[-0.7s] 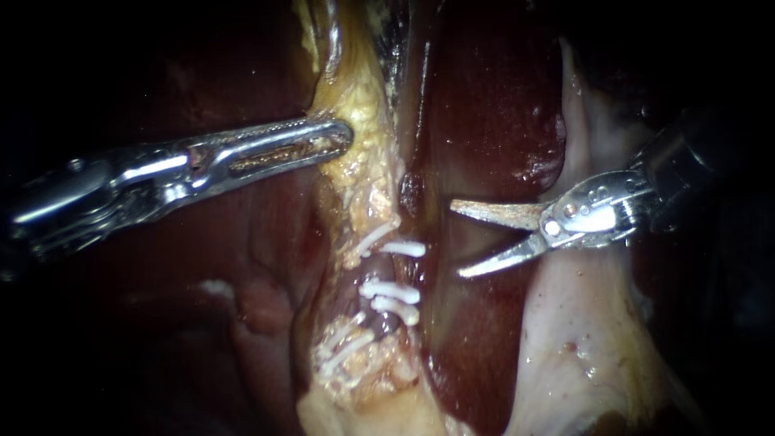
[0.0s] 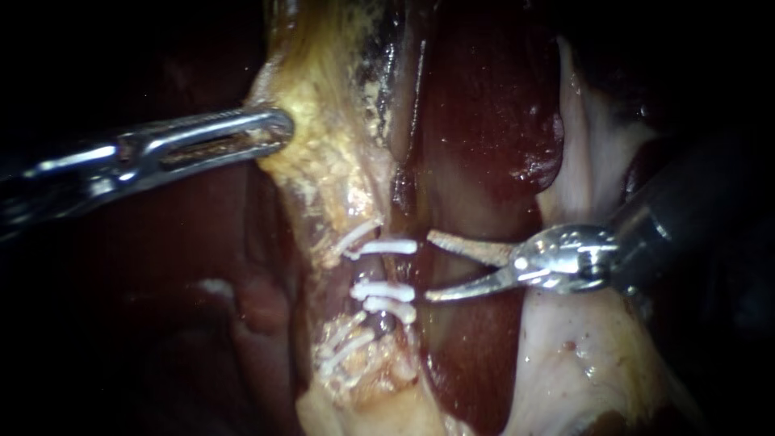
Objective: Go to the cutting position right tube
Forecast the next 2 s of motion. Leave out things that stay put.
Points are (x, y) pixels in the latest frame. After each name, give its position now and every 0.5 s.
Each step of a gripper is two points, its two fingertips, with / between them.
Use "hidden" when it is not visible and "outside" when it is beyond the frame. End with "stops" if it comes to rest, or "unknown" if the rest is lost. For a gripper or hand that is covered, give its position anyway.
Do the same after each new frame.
yellowish gallbladder neck tissue: (334, 126) (315, 124) (308, 124) stops
left gripper: (291, 120)/(289, 131) (254, 115)/(252, 127) (240, 115)/(239, 127) stops
right gripper: (427, 236)/(426, 296) (400, 253)/(386, 303) (374, 260)/(352, 305) (353, 264)/(344, 311) (310, 269)/(321, 316)

